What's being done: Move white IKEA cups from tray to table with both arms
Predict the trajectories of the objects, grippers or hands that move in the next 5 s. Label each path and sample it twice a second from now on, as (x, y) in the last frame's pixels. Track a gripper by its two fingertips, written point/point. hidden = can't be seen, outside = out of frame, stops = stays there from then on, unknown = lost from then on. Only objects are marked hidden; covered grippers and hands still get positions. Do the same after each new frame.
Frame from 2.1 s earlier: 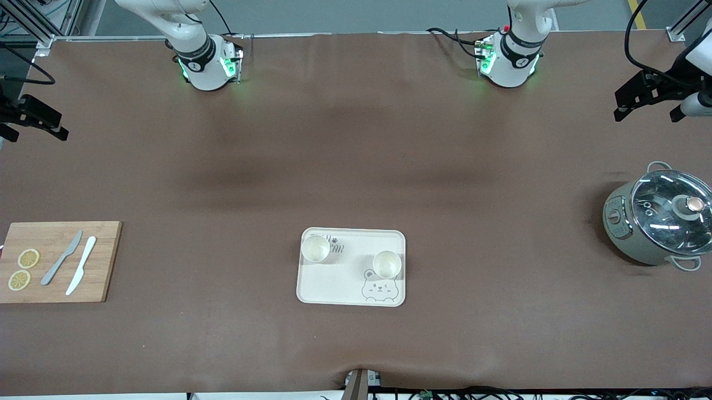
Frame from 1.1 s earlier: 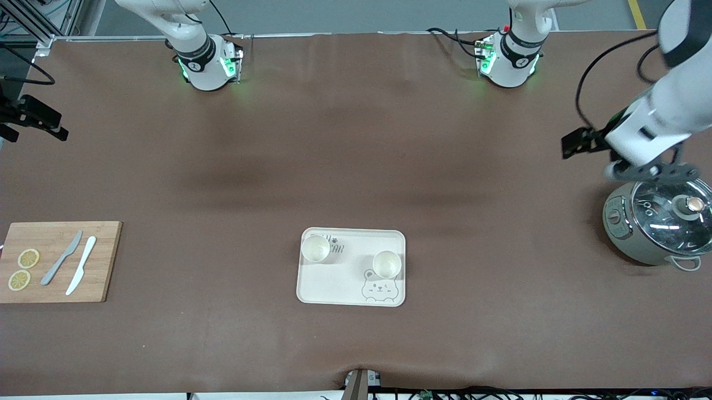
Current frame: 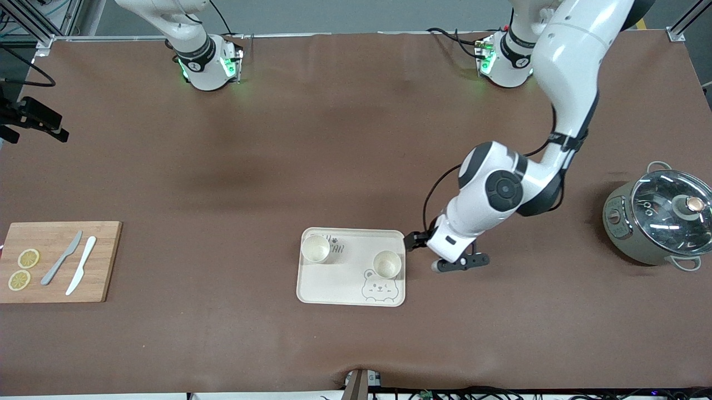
white cup: (386, 264) (386, 264) (386, 264) (396, 263) (462, 256) (520, 248) (533, 241) (545, 234) stops
robot's left gripper: (409, 248)/(438, 244) (388, 259)/(411, 255) (385, 264)/(399, 261) (392, 269)/(393, 268) (452, 271)/(453, 270) (540, 245)/(541, 245) (564, 228)/(565, 228) (559, 227)/(560, 227) (557, 234)/(560, 234) (556, 247)/(578, 242) (570, 250)/(602, 243)
robot's right gripper: (20, 139)/(65, 138) (26, 153)/(71, 152) (36, 167)/(79, 165) (46, 173)/(89, 170) (82, 191)/(122, 187) (126, 223)/(160, 221) (175, 236)/(207, 240) (215, 255)/(245, 264) (260, 252)/(287, 265) (289, 243)/(310, 251) (301, 243)/(308, 246)

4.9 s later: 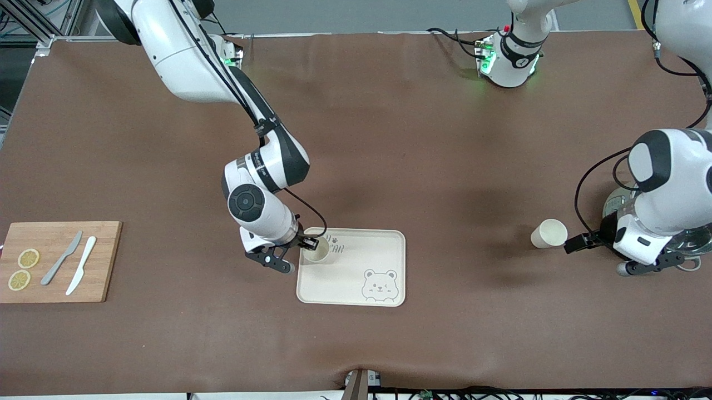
white cup: (316, 248) (316, 251) (284, 253) (240, 244) (192, 229) (162, 218) (166, 214) (158, 212) stops
robot's left gripper: (567, 250)/(599, 243) (587, 242)/(625, 235) (610, 218)/(653, 210) (612, 200)/(658, 191) (610, 165)/(660, 157) (627, 138)/(679, 134) (615, 126)/(664, 125) (602, 128)/(650, 128) (605, 125)/(655, 125) stops
robot's right gripper: (299, 242)/(310, 247) (304, 247)/(305, 247) (272, 247)/(272, 247) (226, 240)/(226, 240) (173, 221)/(173, 221) (145, 216)/(146, 216) (149, 213)/(150, 213) (141, 212)/(144, 212) (113, 223)/(136, 222) (76, 232)/(111, 227) (37, 187)/(75, 186)

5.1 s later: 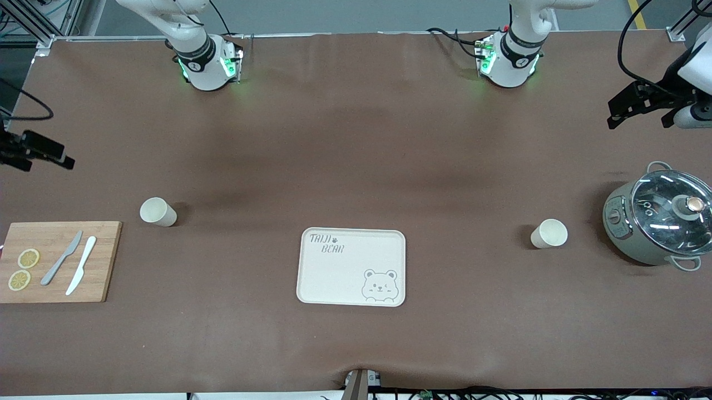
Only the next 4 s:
robot's left gripper: (611, 125)/(661, 124) (618, 124)/(668, 122) (620, 129)/(671, 128) (621, 131)/(673, 129) (624, 130)/(676, 129) (623, 131)/(674, 130) stops
robot's right gripper: (32, 168)/(72, 166) (15, 144)/(64, 143) (29, 145)/(74, 142) (20, 136)/(66, 134) (16, 135)/(63, 134) (15, 135)/(62, 134) (13, 148)/(61, 146) (11, 163)/(58, 163) (12, 156)/(58, 156)

